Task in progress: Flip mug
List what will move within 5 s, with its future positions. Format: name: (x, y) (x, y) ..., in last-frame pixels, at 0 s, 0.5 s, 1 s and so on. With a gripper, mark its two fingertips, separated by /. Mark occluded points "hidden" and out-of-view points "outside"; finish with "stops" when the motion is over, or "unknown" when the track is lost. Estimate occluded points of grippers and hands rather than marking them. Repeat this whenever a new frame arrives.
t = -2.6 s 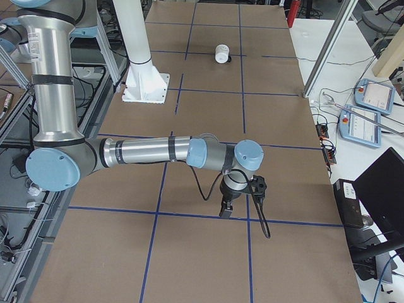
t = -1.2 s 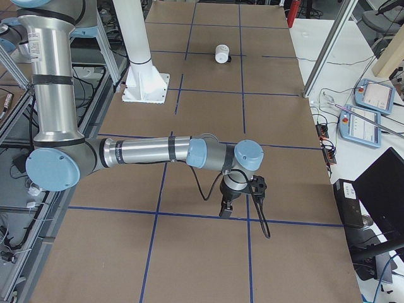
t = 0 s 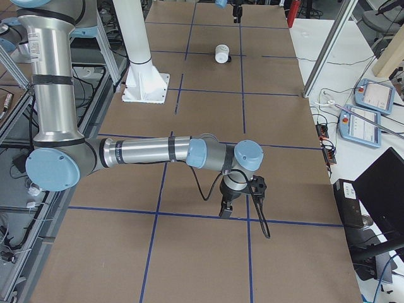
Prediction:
robot's left gripper: (235, 26)/(232, 26) (233, 26)/(231, 26) (231, 28)/(228, 26) (231, 28)/(229, 26) (228, 36)/(226, 33) (226, 40)/(226, 35) (223, 46)/(224, 41) (221, 51)/(222, 45) (219, 53)/(220, 48) (220, 53)/(220, 52) (219, 52)/(219, 51)

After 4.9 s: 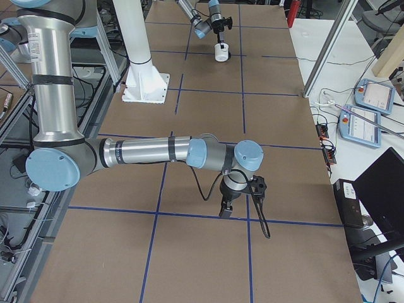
white mug with black handle: (222, 52) (222, 54) (224, 55) (227, 58) (228, 66) (225, 77) (223, 82) (221, 84) stops
robot's left gripper: (219, 52)/(219, 51) (219, 53)/(219, 53) (224, 55)/(224, 55) (229, 60)/(229, 59) (225, 70)/(226, 70) (223, 82)/(223, 82) (220, 88)/(220, 88) (219, 89)/(219, 90) (219, 86)/(219, 92) (219, 81)/(218, 90) (224, 69)/(220, 77)

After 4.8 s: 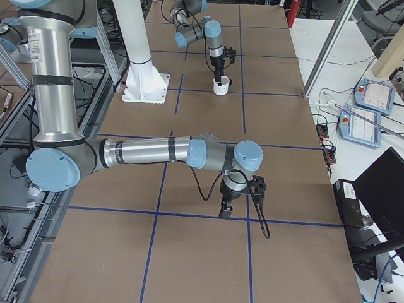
robot's left gripper: (220, 77)/(218, 86) (230, 58)/(226, 66) (237, 44)/(233, 51) (241, 28)/(238, 34) (241, 9)/(238, 16) outside/(233, 5) outside/(230, 3) outside/(227, 1) outside/(225, 2) stops

